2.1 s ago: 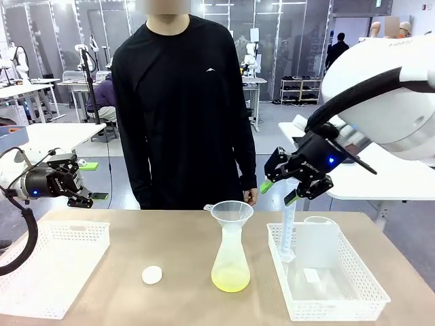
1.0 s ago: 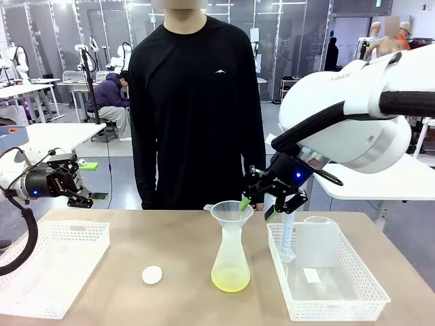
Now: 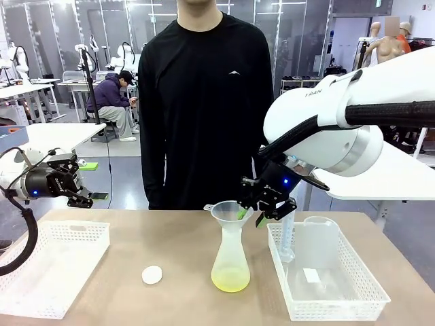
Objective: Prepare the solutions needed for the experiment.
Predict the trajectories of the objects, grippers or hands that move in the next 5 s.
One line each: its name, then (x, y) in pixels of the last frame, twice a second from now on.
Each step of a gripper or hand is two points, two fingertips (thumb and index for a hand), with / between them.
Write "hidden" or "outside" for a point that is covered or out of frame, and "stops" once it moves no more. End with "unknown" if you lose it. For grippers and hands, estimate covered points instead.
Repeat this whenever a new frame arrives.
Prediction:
clear plastic funnel: (232, 217) (230, 217) (230, 217) (230, 208) (231, 195) (239, 186) (286, 189) (328, 192) (326, 221) (324, 262) (321, 278)
hand on the right: outside outside outside (262, 211)/(267, 215) (262, 211)/(267, 215) (262, 211)/(267, 215) (262, 211)/(267, 215) (262, 211)/(267, 215) (256, 210)/(263, 216) (235, 207)/(246, 223) (223, 218)/(232, 241)
robot's right gripper: (252, 225)/(242, 220) (246, 223)/(244, 222) (245, 222)/(244, 222) (247, 214)/(245, 213) (249, 199)/(248, 198) (257, 190)/(256, 190) (309, 193)/(307, 193) (347, 199)/(346, 198) (347, 230)/(345, 229) (341, 262)/(339, 261) (344, 261)/(328, 253)

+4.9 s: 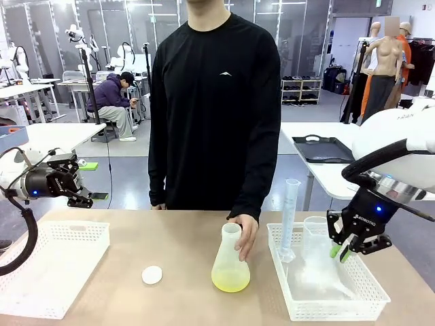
conical flask with yellow liquid: (230, 261) (206, 225) (207, 223) (208, 212) (218, 202) (211, 207) (189, 200) (192, 194) (192, 211) (189, 234) (186, 256)
white screw cap: (152, 274) (152, 274) (152, 274) (152, 274) (154, 273) (180, 191) (182, 166) (188, 163) (189, 180) (186, 203) (184, 225)
hand on the left: (164, 211)/(160, 217) (167, 210)/(162, 217) (167, 209)/(162, 215) (159, 219)/(149, 226) (160, 260)/(147, 263) (180, 187)/(176, 198) (183, 161)/(179, 170) (192, 150)/(186, 166) (194, 167)/(184, 184) (192, 192)/(180, 209) (191, 217)/(176, 233)
hand on the right: (226, 225)/(237, 248) (210, 191)/(211, 212) (208, 189)/(207, 210) (212, 179)/(212, 197) (219, 169)/(222, 185) (211, 174)/(212, 190) (190, 171)/(185, 181) (194, 166)/(190, 175) (211, 174)/(209, 182) (230, 185)/(230, 192) (250, 197)/(251, 201)
robot's right gripper: (343, 261)/(329, 254) (344, 261)/(325, 251) (352, 263)/(321, 246) (351, 261)/(320, 245) (322, 223)/(300, 200) (288, 206)/(280, 179) (288, 205)/(288, 176) (287, 202)/(288, 172) stops

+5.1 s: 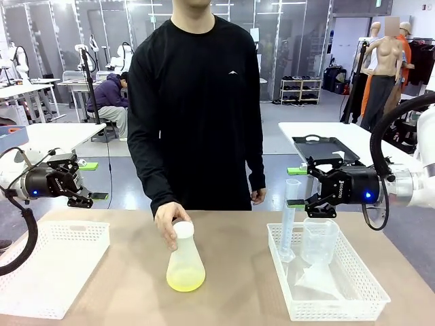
clear plastic funnel: (319, 281) (319, 281) (319, 281) (319, 281) (319, 281) (319, 281) (303, 264) (302, 188) (312, 155) (323, 144) (329, 146)
white perforated plastic basket: (326, 271) (326, 271) (326, 271) (326, 271) (326, 271) (326, 271) (309, 255) (298, 185) (306, 153) (317, 143) (324, 145)
clear graduated cylinder: (289, 221) (289, 221) (289, 221) (289, 221) (289, 221) (289, 221) (282, 208) (281, 156) (283, 130) hidden hidden
clear plastic beaker: (319, 241) (319, 241) (319, 241) (319, 241) (319, 241) (319, 241) (312, 230) (304, 170) (306, 139) (317, 132) (327, 137)
hand on the left: (190, 222)/(175, 238) (169, 208)/(162, 215) outside (216, 195)/(213, 202) (264, 240)/(260, 249) (311, 298)/(308, 310) (299, 279)/(287, 281) (293, 195)/(285, 203) (313, 156)/(308, 165) (325, 143)/(322, 152) (330, 146)/(325, 153)
hand on the right: (254, 199)/(256, 203) (244, 195)/(246, 201) (249, 193)/(250, 198) (259, 190)/(260, 195) (273, 195)/(277, 200) (279, 213)/(293, 221) (287, 211)/(292, 223) (285, 158)/(291, 164) (288, 133)/(295, 137) (301, 127)/(308, 130) (310, 131)/(316, 134)
robot's left gripper: (98, 169)/(108, 195) (98, 169)/(108, 195) (98, 169)/(108, 195) (98, 169)/(108, 195) (117, 147)/(132, 169) (147, 156)/(164, 168) (143, 151)/(161, 165) (159, 164)/(175, 162) (164, 166)/(180, 164) (169, 171)/(185, 164) (179, 189)/(195, 174)

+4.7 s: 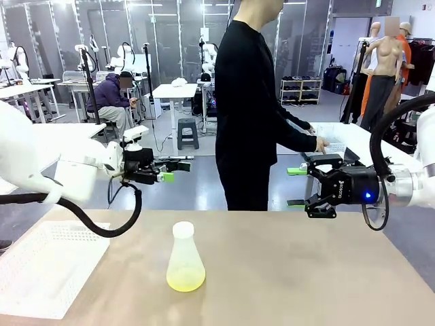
hand on the left: (328, 144)/(325, 153) (332, 147)/(326, 153) (332, 147)/(326, 153) (333, 147)/(327, 154) (334, 147)/(328, 154) (335, 146)/(329, 154) (336, 146)/(330, 153) (336, 146)/(330, 153) (336, 146)/(330, 153) (338, 145)/(334, 151) (315, 55)/(319, 49)
robot's left gripper: (176, 179)/(191, 168) (179, 190)/(195, 176) (177, 196)/(194, 181) (168, 222)/(190, 208) (167, 226)/(191, 213) (170, 229)/(194, 215) (174, 238)/(199, 225) (173, 242)/(199, 230) (172, 243)/(200, 231) (174, 248)/(203, 236) (172, 255)/(203, 244)

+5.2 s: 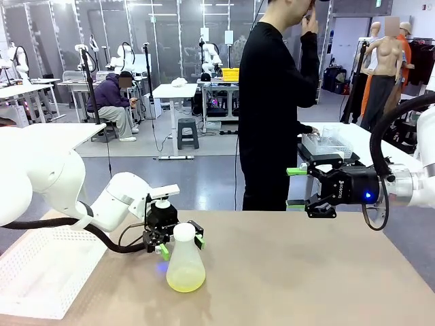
conical flask with yellow liquid: (186, 261) (186, 260) (186, 260) (185, 259) (185, 256) (181, 239) (157, 215) (107, 202) (62, 205) (50, 218) (53, 234)
white screw cap: (184, 232) (184, 230) (184, 230) (183, 228) (184, 225) (180, 207) (154, 183) (99, 171) (50, 175) (37, 188) (41, 204)
hand on the left: (306, 19)/(313, 8) (339, 80)/(342, 92) (338, 145)/(334, 151) stops
robot's left gripper: (171, 257)/(203, 247) (173, 256)/(204, 243) (185, 253)/(201, 246) (194, 248)/(194, 248) (191, 248)/(199, 244) (191, 229)/(199, 225) (165, 203)/(173, 199) (112, 190)/(120, 185) (66, 189)/(72, 184) (56, 201)/(62, 196) (61, 217)/(66, 212)

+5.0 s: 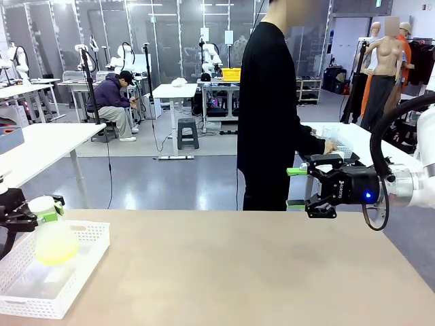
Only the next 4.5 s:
conical flask with yellow liquid: (53, 234) (56, 246) (57, 249) stops
white screw cap: (41, 204) (46, 217) (48, 220) stops
robot's left gripper: (61, 217)/(66, 212) (64, 230)/(69, 224) (66, 232)/(71, 227) (60, 239)/(74, 226) (54, 242)/(73, 223) (52, 241)/(72, 222) (53, 241)/(72, 222) (47, 237)/(66, 218) (14, 233)/(37, 216) outside/(6, 220)

